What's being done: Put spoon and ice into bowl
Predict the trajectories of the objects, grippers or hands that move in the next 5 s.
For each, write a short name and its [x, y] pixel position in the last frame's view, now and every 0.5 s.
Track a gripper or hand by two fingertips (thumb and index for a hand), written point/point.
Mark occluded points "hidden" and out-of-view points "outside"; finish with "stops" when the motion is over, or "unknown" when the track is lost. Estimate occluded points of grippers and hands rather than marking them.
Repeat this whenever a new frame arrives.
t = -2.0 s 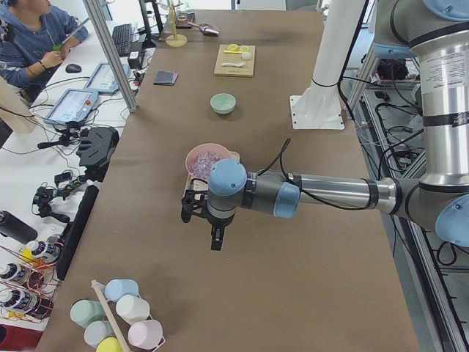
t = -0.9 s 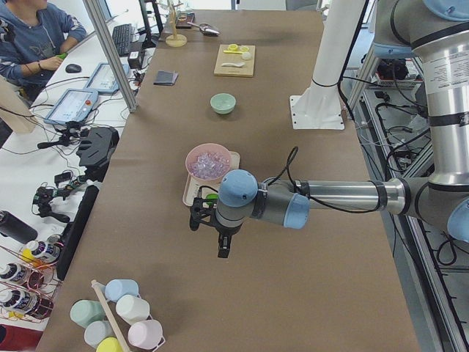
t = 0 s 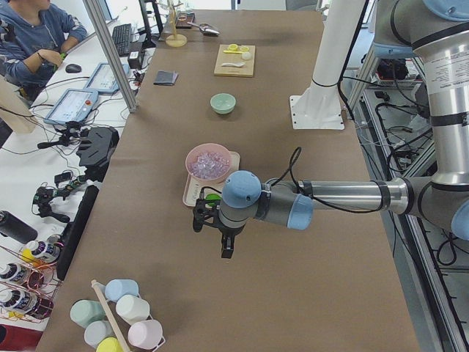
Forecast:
white spoon: [233, 65] [233, 65] [233, 65] [233, 65] [233, 65] [233, 65] [233, 65] [233, 65] [233, 65] [230, 67] [228, 73]
left gripper: [226, 258]/[228, 254] [227, 257]/[229, 253] [227, 256]/[229, 252] [223, 246]/[224, 242] [216, 230]/[218, 226] [209, 209]/[210, 205] [202, 188]/[202, 185] [202, 180]/[202, 176] [202, 174]/[202, 170] [203, 170]/[204, 167] [204, 169]/[205, 165]
right gripper: outside outside outside [234, 18]/[234, 16] [234, 28]/[234, 26] [233, 45]/[233, 43] [232, 62]/[232, 59] [231, 64]/[231, 62] [230, 66]/[230, 63] [228, 67]/[228, 65] [225, 73]/[225, 71]
hand on the left: [59, 54]/[62, 61] [58, 47]/[61, 51] [47, 3]/[51, 0] [49, 3]/[52, 0] [50, 4]/[51, 0] [48, 4]/[49, 0] [46, 4]/[47, 0] stops

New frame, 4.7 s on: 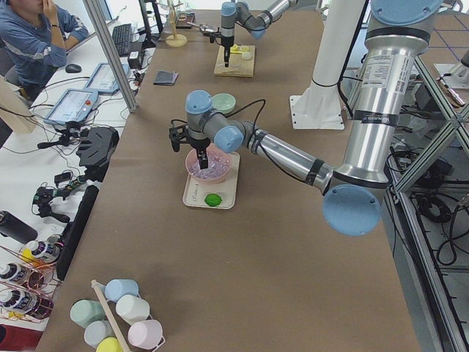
white spoon: [229, 68] [227, 77] [224, 86] [223, 90] [221, 93] [220, 96] [218, 99] stops
clear ice cube: [204, 167] [204, 167] [204, 167] [204, 167] [204, 167] [204, 165] [203, 164] [203, 158] [207, 128] [209, 103] [203, 109]
left gripper: [204, 169]/[204, 165] [205, 169]/[206, 165] [206, 169]/[208, 165] [205, 169]/[207, 165] [204, 169]/[206, 165] [203, 167]/[205, 163] [202, 165]/[205, 161] [202, 159]/[205, 156] [207, 129]/[210, 126] [211, 104]/[215, 100] [212, 102]/[216, 99]
right gripper: [226, 67]/[226, 65] [224, 77]/[224, 75] [221, 86]/[221, 84] [219, 91]/[220, 89] [218, 95]/[218, 92] [215, 92]/[216, 89] [213, 89]/[214, 87] [212, 84]/[213, 81] [219, 61]/[220, 58] [226, 40]/[227, 38] [231, 32]/[231, 30]
hand on the left: [44, 4]/[44, 0] [43, 4]/[43, 0] [42, 4]/[42, 0] [40, 5]/[42, 0] [38, 8]/[42, 1] [35, 9]/[38, 2] [31, 10]/[34, 2] [29, 11]/[31, 3] [29, 10]/[29, 3] stops

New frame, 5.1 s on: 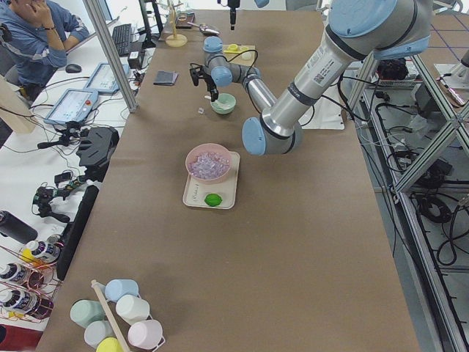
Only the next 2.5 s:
left gripper: [213, 101]/[216, 98] [208, 113]/[210, 110] [204, 125]/[204, 121] [200, 143]/[198, 138] [194, 193]/[188, 188] [191, 221]/[182, 217]
right gripper: [232, 30]/[232, 28] [233, 24]/[233, 22] [234, 19]/[234, 17] [234, 14]/[234, 12] outside outside
hand on the left: [31, 7]/[29, 1] [31, 7]/[30, 1] [31, 7]/[30, 1] [32, 7]/[31, 1] [35, 9]/[37, 3] [37, 10]/[40, 4]

